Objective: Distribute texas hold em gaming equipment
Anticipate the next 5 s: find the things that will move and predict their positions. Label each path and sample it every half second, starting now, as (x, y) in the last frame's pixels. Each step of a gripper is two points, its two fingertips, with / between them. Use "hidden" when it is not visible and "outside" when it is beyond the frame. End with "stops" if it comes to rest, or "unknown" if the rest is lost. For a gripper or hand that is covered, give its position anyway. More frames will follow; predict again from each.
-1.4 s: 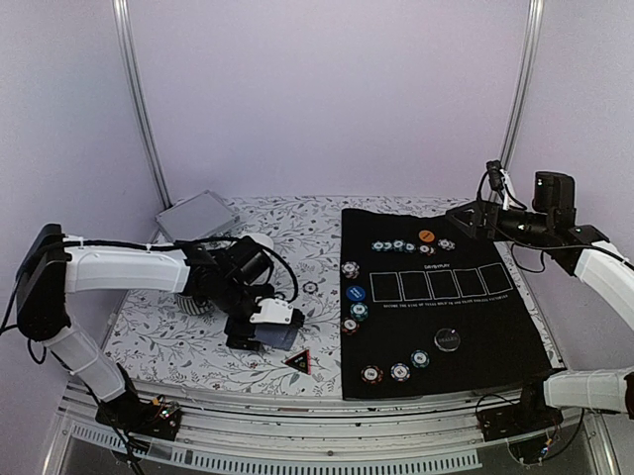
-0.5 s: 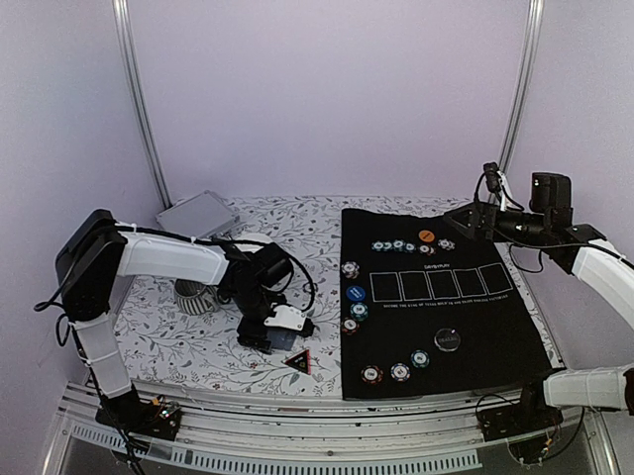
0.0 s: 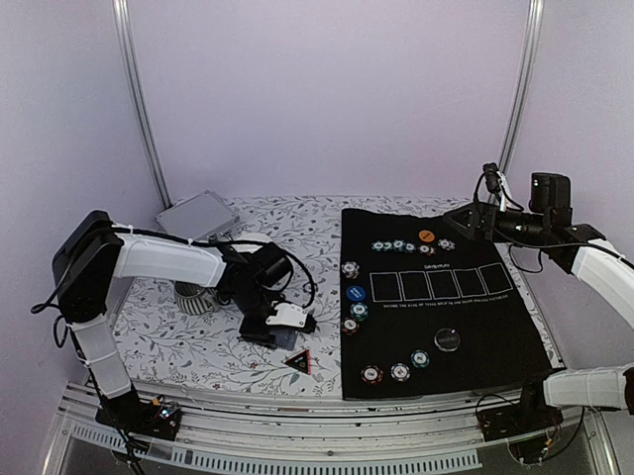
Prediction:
blue-backed deck of cards: (279, 334) (282, 320) (285, 305) (287, 294) (288, 290) (292, 283) (301, 265) (310, 247) (309, 238) (302, 245) (300, 242)
single playing card: (279, 333) (282, 319) (285, 304) (287, 293) (288, 289) (292, 282) (301, 264) (310, 247) (309, 238) (302, 245) (300, 242)
robot's left gripper: (280, 325)/(274, 348) (278, 314)/(273, 337) (290, 283)/(287, 311) (281, 281)/(279, 310) (280, 278)/(281, 306) (284, 265)/(290, 314) (257, 198)/(275, 225) (286, 233)/(289, 258) (297, 238)/(296, 254) (278, 222)/(283, 252) (297, 250)/(299, 271)
robot's right gripper: (445, 217)/(464, 220) (437, 228)/(454, 235) (360, 260)/(374, 268) (294, 282)/(304, 293) (284, 291)/(290, 299) (292, 283)/(293, 285) (327, 241)/(327, 242) (327, 238)/(327, 238) (319, 242)/(319, 241) stops

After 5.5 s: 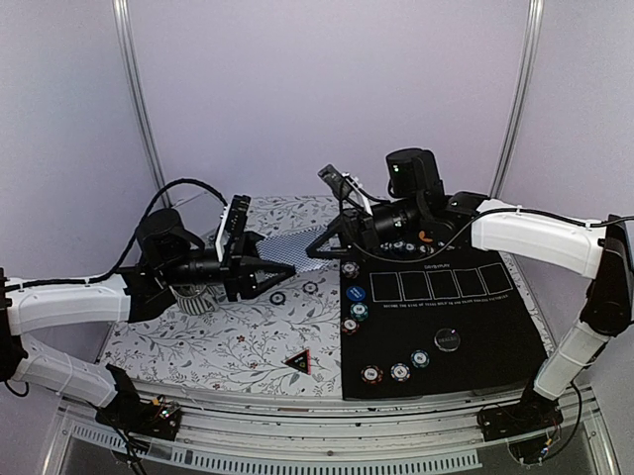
blue-backed deck of cards: (292, 251) (289, 248) (290, 249) (293, 250) (291, 237) (284, 235) (282, 235) (281, 235) (281, 234) (281, 232) (276, 225)
single playing card: (292, 251) (289, 248) (290, 249) (293, 250) (291, 237) (284, 235) (282, 235) (281, 235) (281, 234) (281, 232) (276, 225)
robot's left gripper: (295, 254)/(294, 270) (293, 252)/(293, 255) (293, 253)/(293, 256) (293, 252)/(294, 269) (244, 227)/(261, 290) (272, 208)/(289, 280) (274, 199)/(296, 267) (278, 195)/(297, 257) (283, 199)/(297, 257) (288, 203)/(299, 260) (288, 203)/(297, 252)
robot's right gripper: (307, 254)/(307, 252) (304, 244)/(310, 230) (297, 242)/(302, 233) (301, 244)/(302, 241) (304, 226)/(304, 225) (293, 225)/(291, 224) (290, 229)/(288, 229) stops

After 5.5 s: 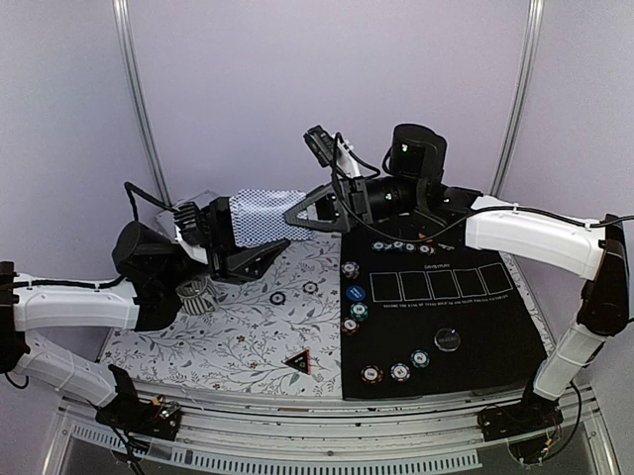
blue-backed deck of cards: (270, 218) (269, 221) (268, 225) (266, 229) (265, 230) (265, 228) (264, 227) (264, 229) (264, 230) (266, 227) (267, 224)
single playing card: (270, 218) (269, 221) (268, 225) (266, 229) (265, 230) (265, 228) (264, 227) (264, 229) (264, 230) (266, 227) (267, 224)
robot's left gripper: (276, 199)/(287, 240) (272, 201)/(284, 241) (267, 191)/(289, 252) (270, 189)/(289, 263) (281, 193)/(296, 257) (278, 192)/(292, 244) (276, 193)/(291, 241) (275, 194)/(289, 241) (273, 196)/(289, 245) stops

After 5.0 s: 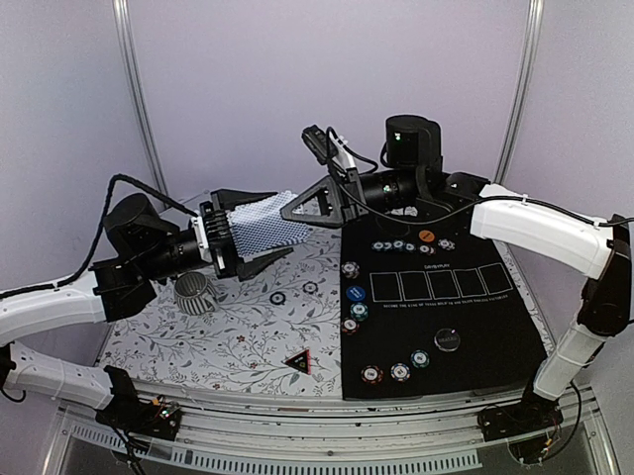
robot's left gripper: (277, 195)/(292, 248) (275, 192)/(291, 247) (276, 198)/(289, 243) (276, 201)/(288, 242) (278, 203)/(290, 242) (277, 204)/(290, 242) stops
robot's right gripper: (282, 216)/(282, 217) (282, 216)/(282, 217) (283, 217)/(283, 218) (283, 218)/(283, 220) (282, 218)/(283, 223) (280, 220)/(286, 223) (288, 217)/(295, 219) (291, 214)/(296, 214) (286, 203)/(296, 204) (279, 219)/(294, 219) (288, 217)/(305, 215)

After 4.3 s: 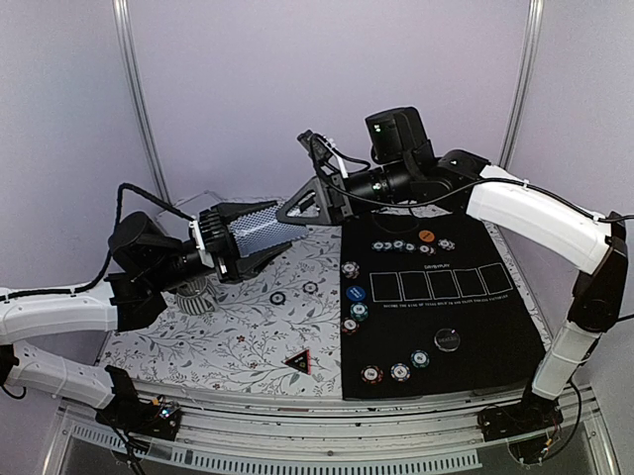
single playing card: (267, 229) (271, 230) (273, 231) (272, 233) (271, 235) (272, 237) (272, 239) (273, 242) (273, 243) (273, 243) (276, 222)
robot's right gripper: (278, 218)/(292, 219) (286, 217)/(303, 216) (290, 213)/(304, 211) (302, 202)/(308, 201) (302, 205)/(307, 205) (328, 198)/(334, 193) (342, 254)/(338, 212) (315, 264)/(308, 233) (304, 258)/(299, 240) (303, 251)/(302, 249) (303, 232)/(303, 230)

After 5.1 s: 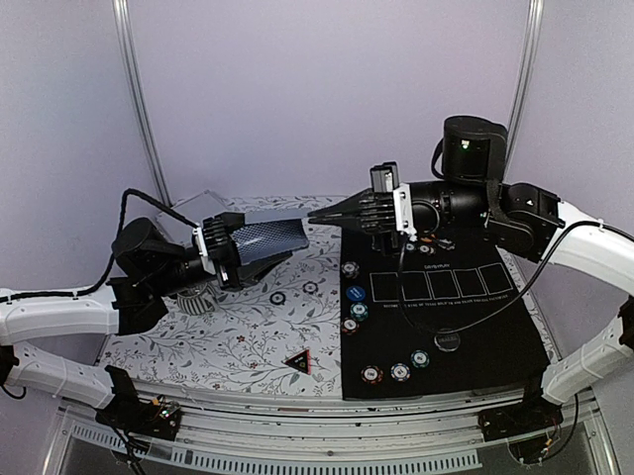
single playing card: (277, 215) (308, 146) (368, 130) (379, 166) (385, 196) (385, 215) (380, 225) (382, 244) hidden hidden hidden
robot's right gripper: (308, 220)/(308, 218) (339, 150)/(339, 149) (387, 139)/(388, 138) (397, 176)/(398, 175) (396, 198)/(397, 197) (395, 214)/(395, 214) (391, 225)/(392, 224) (386, 245)/(387, 244) (349, 277)/(349, 276) (336, 279)/(336, 278) (333, 281)/(333, 280)

